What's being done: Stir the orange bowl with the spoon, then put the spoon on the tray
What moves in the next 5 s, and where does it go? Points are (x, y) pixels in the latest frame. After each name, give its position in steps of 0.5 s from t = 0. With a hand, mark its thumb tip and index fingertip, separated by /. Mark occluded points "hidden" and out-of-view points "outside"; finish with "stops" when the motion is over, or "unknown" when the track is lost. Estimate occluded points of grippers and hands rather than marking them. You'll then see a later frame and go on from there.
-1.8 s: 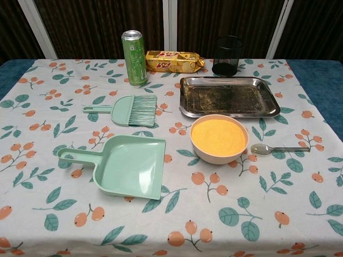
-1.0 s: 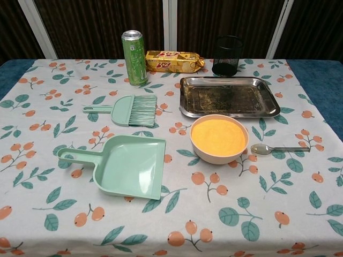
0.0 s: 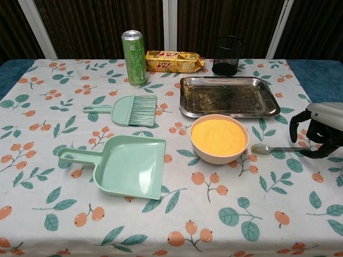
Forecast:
translucent plastic spoon: (280, 149) (280, 149) (281, 148) (261, 123) (238, 117) (224, 126) (224, 126) (224, 127) (227, 120) (229, 110) (220, 112)
right robot hand: (300, 152)/(294, 142) (287, 152)/(282, 146) (284, 150)/(281, 146) (266, 124)/(262, 120) (245, 117)/(240, 113) (237, 124)/(228, 115) (238, 124)/(228, 115) (234, 127)/(227, 121) (234, 118)/(230, 114) (235, 103)/(231, 100) (227, 103)/(221, 101)

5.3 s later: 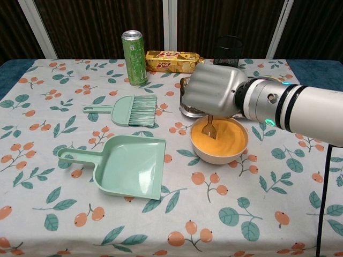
translucent plastic spoon: (210, 119) (217, 119) (222, 115) (219, 122) (224, 116) (226, 112) (219, 108) (216, 118) (218, 117) (215, 117) (220, 103)
right robot hand: (217, 112)/(210, 110) (223, 111)/(218, 109) (228, 106)/(222, 104) (225, 115)/(219, 114) (231, 110)/(225, 108) (233, 104)/(226, 102) (224, 99)/(217, 98) (221, 109)/(215, 107) (223, 109)/(217, 107) (221, 109)/(214, 107) (226, 96)/(219, 94)

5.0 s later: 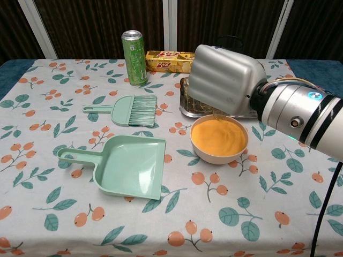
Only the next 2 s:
translucent plastic spoon: (220, 102) (218, 107) (224, 81) (240, 92) (231, 101)
right robot hand: (226, 96)/(219, 94) (224, 100)/(217, 97) (231, 76)/(225, 72) (250, 88)/(246, 84) (252, 97)/(244, 81)

